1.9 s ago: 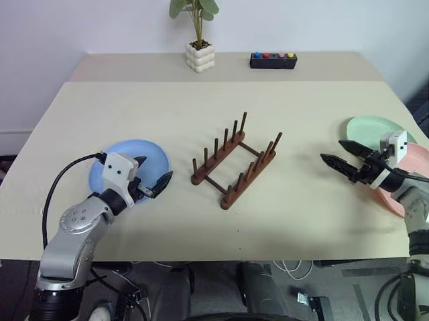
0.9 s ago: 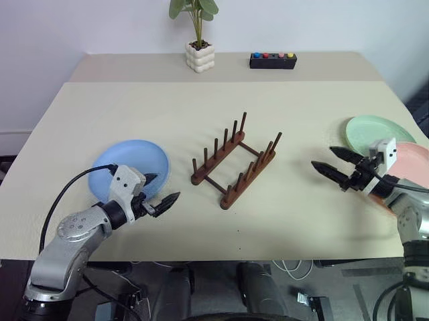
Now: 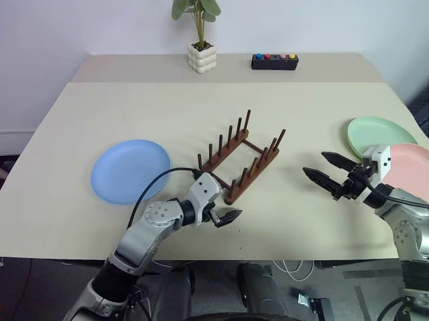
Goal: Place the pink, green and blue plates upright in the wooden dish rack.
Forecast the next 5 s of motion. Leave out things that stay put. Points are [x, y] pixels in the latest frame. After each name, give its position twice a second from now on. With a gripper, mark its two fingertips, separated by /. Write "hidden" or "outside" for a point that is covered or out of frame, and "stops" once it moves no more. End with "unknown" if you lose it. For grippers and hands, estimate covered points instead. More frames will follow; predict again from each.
wooden dish rack: [240, 160] [243, 152] [256, 156] [269, 160] [275, 160] [276, 157] [275, 150] [275, 143] stops
left gripper: [223, 190]/[243, 211] [223, 185]/[231, 190] [227, 177]/[233, 191] [230, 170]/[235, 193] [227, 170]/[232, 192] [238, 174]/[241, 184] [240, 171]/[242, 174] [237, 166]/[239, 168] [240, 171]/[241, 173] [256, 187]/[256, 189] [259, 191]/[260, 193]
right gripper: [302, 168]/[321, 152] [302, 167]/[320, 151] [306, 176]/[327, 160] [311, 185]/[333, 169] [314, 188]/[333, 174] [305, 185]/[314, 178] [300, 178]/[302, 176] [300, 171]/[303, 169] [338, 171]/[351, 163] [357, 188]/[385, 177] [365, 190]/[387, 182]

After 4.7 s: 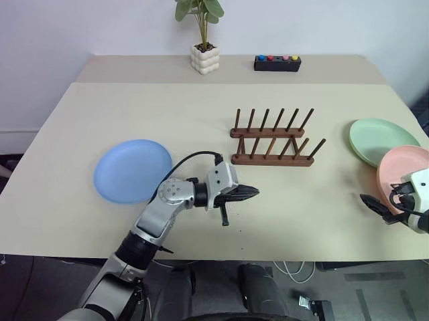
pink plate: [412, 181] [406, 173] [392, 145] [350, 58] [338, 59] [336, 85] [334, 87] [331, 97] [325, 112] [322, 118] [322, 118]
left gripper: [259, 190]/[259, 193] [259, 191]/[260, 193] [259, 191]/[260, 193] [256, 186]/[257, 189] [249, 181]/[250, 183] [246, 181]/[248, 184] [247, 181]/[248, 183] [248, 179]/[249, 182] [249, 176]/[249, 179] stops
right gripper: [360, 195]/[390, 185] [368, 187]/[385, 180] [366, 163]/[374, 159] [333, 88]/[343, 84] [337, 77]/[345, 74] [347, 92]/[353, 90] [349, 93]/[355, 91] [351, 92]/[358, 91] [356, 87]/[365, 86] [370, 110]/[388, 104] [360, 149]/[375, 141]

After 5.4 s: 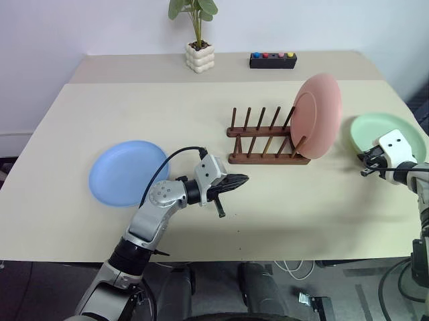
green plate: [388, 140] [404, 98] [367, 13] [289, 76] [294, 88] [292, 97] [288, 107] [287, 112] stops
left gripper: [248, 176]/[249, 179] [248, 176]/[249, 178] [246, 172]/[248, 174] [241, 165]/[242, 167] [241, 165]/[243, 167] [241, 165]/[243, 167] [241, 165]/[242, 167] [241, 165]/[242, 167] [241, 165]/[242, 167] [188, 140]/[195, 147] [143, 153]/[147, 159]
right gripper: [357, 156]/[363, 152] [369, 115]/[374, 111] [334, 20]/[345, 14] [298, 79]/[305, 78] [303, 81]/[309, 80] [300, 81]/[306, 81] [295, 83]/[301, 82] [294, 85]/[305, 83] [297, 74]/[312, 64] [255, 115]/[269, 81] [240, 136]/[250, 102]

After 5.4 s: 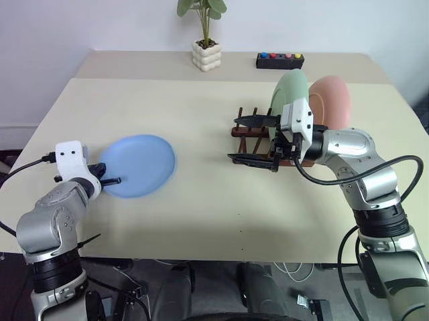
blue plate: [137, 166] [162, 93] [195, 71] [203, 64] [206, 56] [219, 39] [249, 57] [256, 84] [253, 108] [254, 114] [255, 116]
left gripper: [105, 165]/[106, 169] [122, 81]/[119, 86] [152, 53]/[148, 57] [125, 44]/[139, 46] [83, 35]/[119, 36] [101, 92]/[139, 99] [182, 158]/[206, 178] [190, 157]/[214, 178] [191, 155]/[214, 176] [189, 151]/[212, 172] [180, 146]/[205, 164]
right gripper: [227, 154]/[234, 120] [215, 145]/[223, 109] [204, 145]/[207, 111] [201, 132]/[203, 108] [201, 115]/[203, 103] [212, 75]/[221, 69] [251, 62]/[260, 61] [258, 71]/[264, 70] [258, 69]/[264, 67] [274, 59]/[287, 47] [318, 60]/[340, 37]

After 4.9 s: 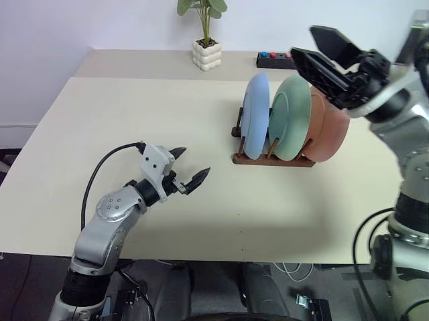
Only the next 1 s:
left gripper: [186, 148]/[210, 168] [174, 148]/[199, 165] [171, 159]/[194, 174]
right gripper: [291, 49]/[310, 27] [353, 131]/[372, 120] [337, 157]/[356, 150]

